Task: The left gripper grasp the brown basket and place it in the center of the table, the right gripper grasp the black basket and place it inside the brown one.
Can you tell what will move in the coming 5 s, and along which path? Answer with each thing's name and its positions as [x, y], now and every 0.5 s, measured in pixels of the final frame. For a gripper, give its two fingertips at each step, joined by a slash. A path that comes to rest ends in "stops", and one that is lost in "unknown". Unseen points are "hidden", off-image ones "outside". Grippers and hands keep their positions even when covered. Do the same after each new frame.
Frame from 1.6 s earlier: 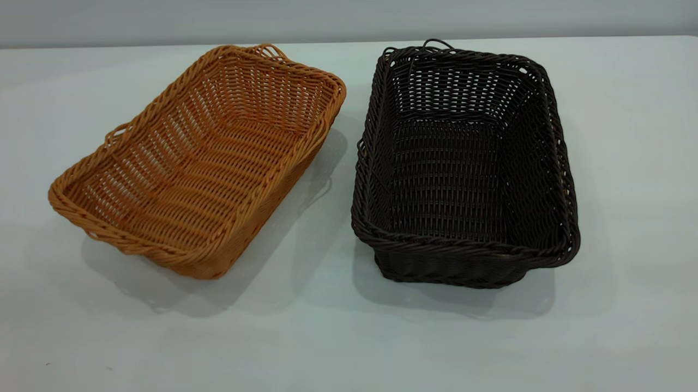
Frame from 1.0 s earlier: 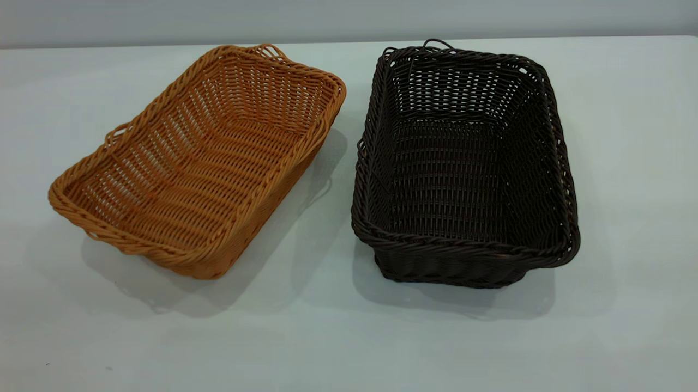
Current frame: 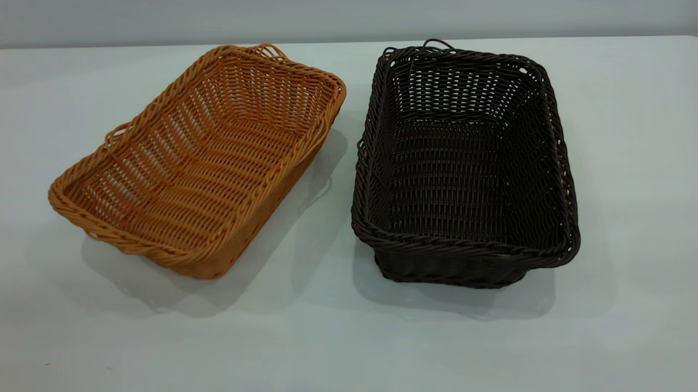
black wicker basket: [464, 167] [464, 167] [464, 167] [464, 167] [464, 167] [464, 167] [460, 162] [455, 157] [452, 152] [453, 150] [449, 141]
robot's left gripper: outside outside outside outside outside outside outside outside/[16, 48] [63, 71]/[107, 74] [126, 121]/[164, 126] [141, 142]/[160, 145]
robot's right gripper: outside outside outside [500, 218]/[561, 236] [357, 240]/[406, 295] [401, 212]/[432, 269] [413, 241]/[438, 295] [440, 233]/[456, 281] [424, 218]/[440, 265] [428, 218]/[443, 262] [444, 230]/[448, 242]

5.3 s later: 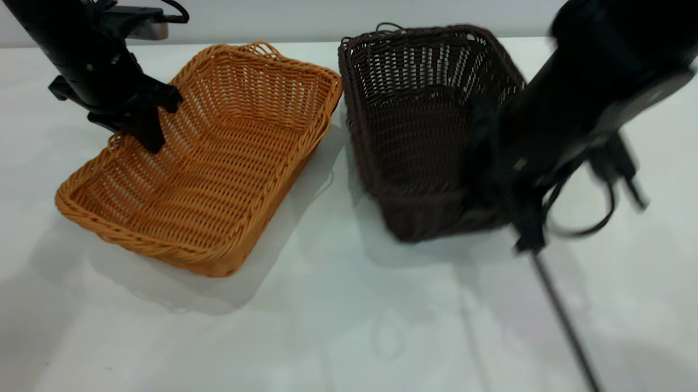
brown wicker basket: [205, 160] [254, 156] [299, 177] [313, 179] [314, 177] [314, 177] [315, 178] [320, 180] stops
black wicker basket: [443, 132] [512, 9] [523, 1] [526, 0] [565, 0] [446, 24] [306, 125] [314, 138] [320, 146] stops
robot's left gripper: [149, 144]/[154, 145] [216, 117]/[219, 120] [320, 127]/[320, 132] [323, 112]/[324, 131] [314, 11]/[321, 50] outside outside outside outside outside outside
robot's right gripper: [465, 200]/[468, 207] [572, 29]/[576, 36] outside outside outside [518, 17]/[524, 22] [439, 134]/[445, 136] [433, 137]/[454, 143] [462, 2]/[518, 11] outside outside

